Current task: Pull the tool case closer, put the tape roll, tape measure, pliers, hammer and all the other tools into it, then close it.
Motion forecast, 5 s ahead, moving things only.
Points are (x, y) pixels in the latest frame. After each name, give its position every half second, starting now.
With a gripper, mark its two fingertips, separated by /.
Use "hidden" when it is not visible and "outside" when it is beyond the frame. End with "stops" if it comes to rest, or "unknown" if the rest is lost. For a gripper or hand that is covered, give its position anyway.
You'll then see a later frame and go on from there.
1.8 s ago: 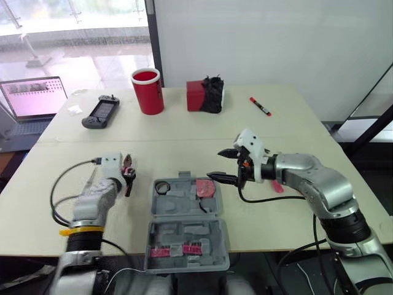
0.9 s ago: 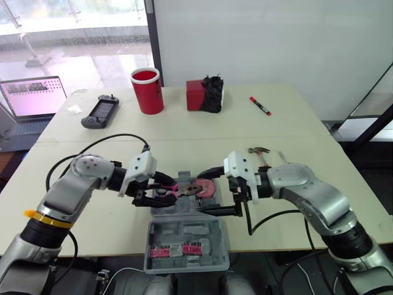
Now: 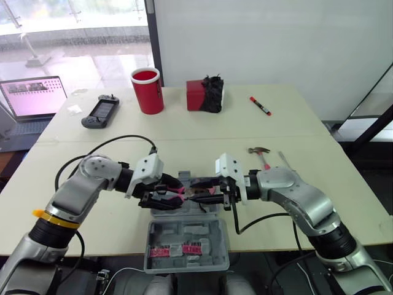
pink and black pliers: (182, 193) (184, 193) (186, 192) (188, 192) (184, 194) (175, 199) (170, 202) stops
grey tool case: (186, 224) (186, 224) (186, 224) (183, 224) (180, 224) stops
left gripper: (183, 186)/(183, 201) (186, 185)/(186, 201) (188, 185)/(188, 201) (160, 175)/(162, 198) (132, 175)/(137, 203) (116, 187)/(124, 213) (107, 193)/(116, 220) (109, 193)/(119, 218) (112, 192)/(121, 217) (113, 192)/(123, 216) (109, 192)/(121, 214)
right gripper: (190, 186)/(187, 199) (191, 186)/(188, 199) (192, 186)/(189, 199) (197, 184)/(196, 198) (193, 186)/(193, 199) (182, 190)/(182, 202) (176, 193)/(175, 204) (175, 193)/(176, 204) (175, 194)/(177, 205) (175, 194)/(178, 205) (183, 193)/(185, 204)

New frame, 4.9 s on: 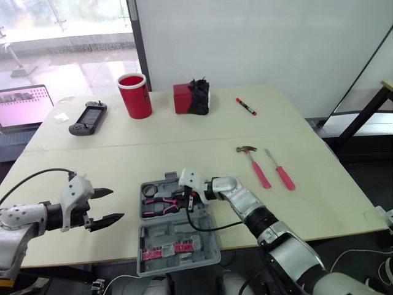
pink and black pliers: (169, 205) (171, 205) (172, 205) (174, 205) (173, 205) (175, 204) (176, 204) (177, 204) (179, 203) (180, 196) (179, 186)
grey tool case: (177, 224) (178, 224) (180, 224) (181, 224) (180, 224) (181, 223) (183, 223) (183, 223) (185, 222) (186, 214) (184, 202)
left gripper: (114, 191)/(125, 214) (88, 193)/(105, 210) (61, 195)/(85, 206) (35, 197)/(64, 202) (101, 169)/(117, 187) (99, 186)/(117, 203) (112, 200)/(126, 210) (133, 209)/(142, 214) (150, 216)/(154, 216) (152, 208)/(156, 207) (152, 197)/(156, 196)
right gripper: (174, 194)/(179, 205) (217, 187)/(213, 198) (259, 180)/(247, 191) (302, 173)/(281, 183) (264, 176)/(253, 198) (241, 169)/(236, 197) (231, 181)/(227, 201) (223, 198)/(218, 208) (216, 211)/(212, 213) (216, 204)/(213, 206) (214, 194)/(210, 196)

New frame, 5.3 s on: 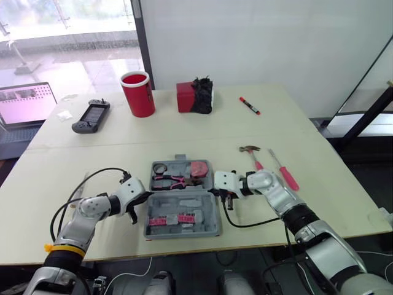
clear tester screwdriver: (79, 189) (77, 191) (77, 191) (80, 189) (82, 188) (84, 187) (85, 187) (85, 186) (83, 187) (82, 189) (92, 191)
left gripper: (150, 194)/(154, 193) (148, 195)/(152, 194) (143, 196)/(148, 196) (95, 196)/(107, 203) (66, 208)/(85, 212) (44, 223)/(71, 222) (29, 230)/(62, 225) (46, 203)/(77, 201) (71, 177)/(95, 177) (77, 182)/(94, 184) (89, 187)/(97, 187)
right gripper: (211, 189)/(208, 191) (209, 188)/(205, 190) (210, 190)/(206, 191) (244, 190)/(239, 202) (243, 179)/(239, 197) (230, 164)/(229, 189) (217, 153)/(218, 182) (207, 156)/(208, 184) (206, 158)/(203, 187) (211, 156)/(205, 185) (216, 160)/(209, 186)

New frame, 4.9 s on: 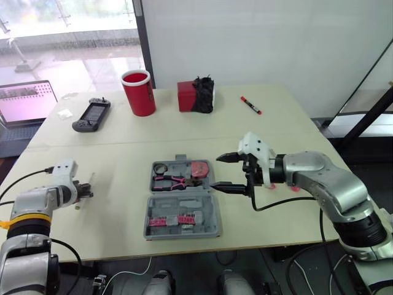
clear tester screwdriver: (85, 191) (121, 191) (121, 191) (121, 192) (121, 191) (123, 166) (168, 180) (178, 189) (176, 194) (176, 196) (173, 196)
left gripper: (82, 187)/(90, 187) (119, 187)/(127, 187) (117, 188)/(128, 190) (115, 188)/(130, 192) (116, 189)/(126, 191) (125, 164)/(131, 167) (172, 177)/(175, 181) (180, 186)/(182, 190) (175, 191)/(176, 196) (176, 194)/(177, 199) (174, 194)/(174, 199)
right gripper: (216, 160)/(209, 186) (216, 160)/(209, 186) (216, 161)/(210, 187) (216, 162)/(210, 189) (216, 162)/(212, 189) (233, 171)/(229, 198) (238, 179)/(232, 207) (237, 181)/(230, 209) (235, 183)/(226, 211) (233, 183)/(224, 211) (232, 184)/(224, 212)

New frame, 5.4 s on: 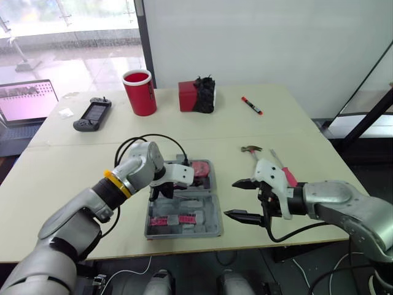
clear tester screwdriver: (171, 195) (173, 196) (175, 198) (170, 198) (164, 198) (170, 199) (175, 201) stops
left gripper: (170, 194)/(171, 199) (173, 194)/(173, 200) (177, 197)/(178, 203) (172, 196)/(172, 202) (166, 195)/(166, 201) (170, 197)/(171, 203) (174, 198)/(174, 204) (176, 192)/(176, 200) (177, 186)/(176, 196) (175, 188)/(176, 195) (177, 194)/(178, 198)
right gripper: (232, 186)/(223, 213) (231, 185)/(223, 212) (230, 184)/(222, 211) (227, 185)/(220, 212) (224, 186)/(217, 213) (223, 188)/(216, 215) (223, 188)/(217, 215) (224, 188)/(217, 215) (224, 189)/(217, 216) (222, 188)/(217, 216) (221, 187)/(217, 216)

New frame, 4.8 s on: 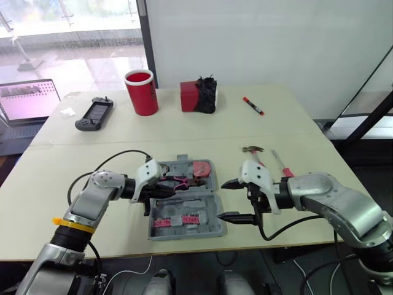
pink and black pliers: (180, 183) (179, 183) (179, 183) (179, 183) (178, 183) (179, 183) (180, 184) (183, 184) (190, 184) (189, 184) (186, 184)
grey tool case: (185, 199) (184, 199) (184, 199) (184, 199) (184, 199) (184, 199) (185, 200) (189, 200) stops
clear tester screwdriver: (178, 202) (177, 201) (177, 201) (177, 201) (177, 201) (178, 202) (179, 202) (182, 202) stops
left gripper: (174, 190)/(176, 194) (181, 200)/(182, 204) (182, 201)/(182, 205) (164, 186)/(169, 195) (147, 171)/(155, 186) (95, 178)/(114, 191) (45, 202)/(73, 205) (75, 182)/(97, 192) (151, 156)/(158, 179) (177, 143)/(181, 167) (159, 155)/(169, 178)
right gripper: (220, 187)/(217, 216) (221, 186)/(217, 214) (222, 187)/(217, 216) (233, 180)/(227, 206) (244, 172)/(236, 196) (286, 178)/(270, 193) (337, 194)/(313, 198) (319, 187)/(295, 192) (302, 189)/(278, 199) (314, 189)/(285, 198) (281, 166)/(263, 168)

